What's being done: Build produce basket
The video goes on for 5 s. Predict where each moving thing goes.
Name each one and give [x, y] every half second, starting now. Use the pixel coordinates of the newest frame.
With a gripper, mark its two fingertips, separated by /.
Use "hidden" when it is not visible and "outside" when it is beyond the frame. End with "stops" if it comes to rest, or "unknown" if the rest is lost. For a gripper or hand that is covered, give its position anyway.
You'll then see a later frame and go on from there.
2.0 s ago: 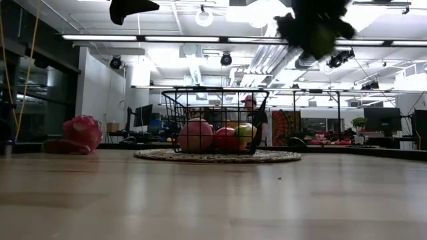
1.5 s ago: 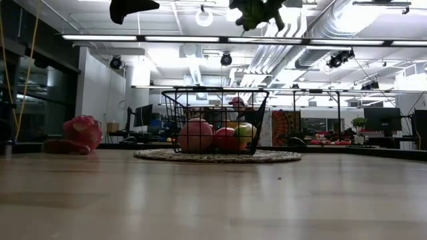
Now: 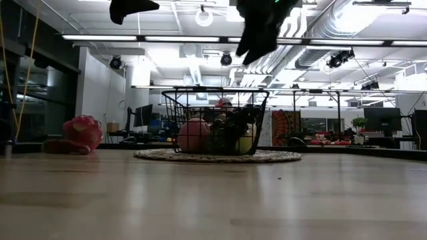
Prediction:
reddish sweet potato: [66, 147] [66, 147] [66, 147] [66, 147] [66, 146] [69, 144] [71, 141] [83, 127] [116, 82] [148, 24] [165, 5]
robot's left gripper: [160, 5]/outside [161, 3]/outside [160, 7]/outside [103, 102]/[98, 102] [86, 141]/[68, 143] [82, 153]/[63, 154] [81, 152]/[76, 152] [95, 133]/[92, 133] [125, 88]/[123, 87] [158, 7]/[157, 4] outside
robot's right gripper: [239, 57]/[244, 66] outside/[257, 19] outside/[257, 17] outside/[258, 21] stops

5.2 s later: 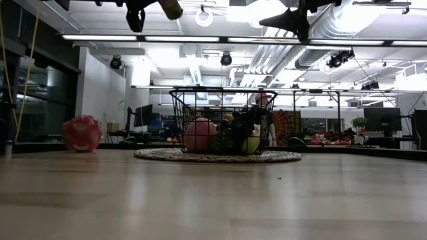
reddish sweet potato: [169, 5] [171, 5] [194, 38] [207, 88] [208, 108] [208, 120] stops
robot's left gripper: outside outside [203, 26]/[204, 22] [213, 87]/[216, 85] [207, 99]/[212, 97] [204, 83]/[214, 76] outside outside outside outside outside

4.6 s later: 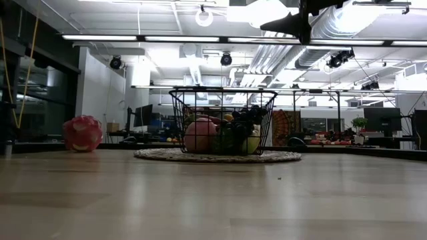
robot's right gripper: [257, 0]/[260, 28] [257, 3]/[261, 30] [256, 6]/[262, 32] [256, 6]/[262, 32] [257, 8]/[263, 34] [257, 8]/[263, 34] [257, 8]/[263, 34] [257, 9]/[263, 34] [257, 12]/[264, 37] [257, 10]/[263, 36] outside/[256, 12]

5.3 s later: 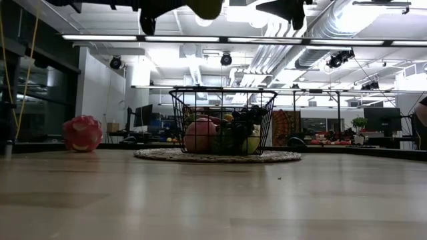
green pear: [205, 2] [227, 71] [226, 97] [225, 113] stops
robot's left gripper: outside [213, 60]/[216, 57] [215, 92]/[220, 91] [206, 59]/[214, 53] [171, 11]/outside outside [155, 2]/outside stops
robot's right gripper: outside/[256, 8] outside/[255, 1] outside/[256, 2] outside/[256, 2] outside/[256, 2] outside/[256, 5] [368, 33]/[397, 70] outside outside outside outside

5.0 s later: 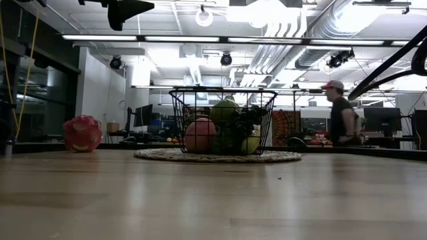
red grape bunch: hidden hidden [308, 36] [256, 21] [262, 20] [246, 28] [236, 58] [226, 92] [221, 109] [221, 111] [220, 112]
robot's left gripper: [155, 4]/outside [155, 4]/outside [155, 0]/outside outside outside outside outside outside [156, 0]/outside stops
robot's right gripper: outside outside [290, 16]/[291, 18] outside outside outside/[245, 0] [213, 34]/[214, 35] [214, 83]/[215, 84] [213, 82]/[219, 88] [223, 18]/[232, 37] outside/[239, 5]

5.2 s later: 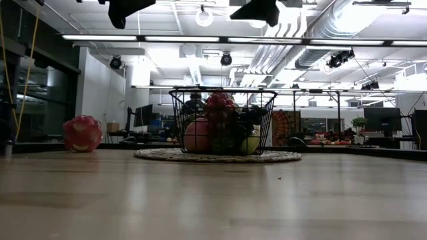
robot's left gripper: outside outside [156, 1]/outside [141, 47]/[153, 35] [91, 95]/[108, 99] [83, 99]/[103, 104] [78, 102]/[101, 107] [73, 113]/[100, 119] [68, 129]/[97, 133] [75, 130]/[100, 132] [89, 123]/[106, 123]
robot's right gripper: outside/[232, 17] [240, 5]/[241, 33] outside outside/[253, 7] outside/[254, 11] outside/[254, 12] outside/[254, 18] outside/[255, 19] outside/[255, 22] stops

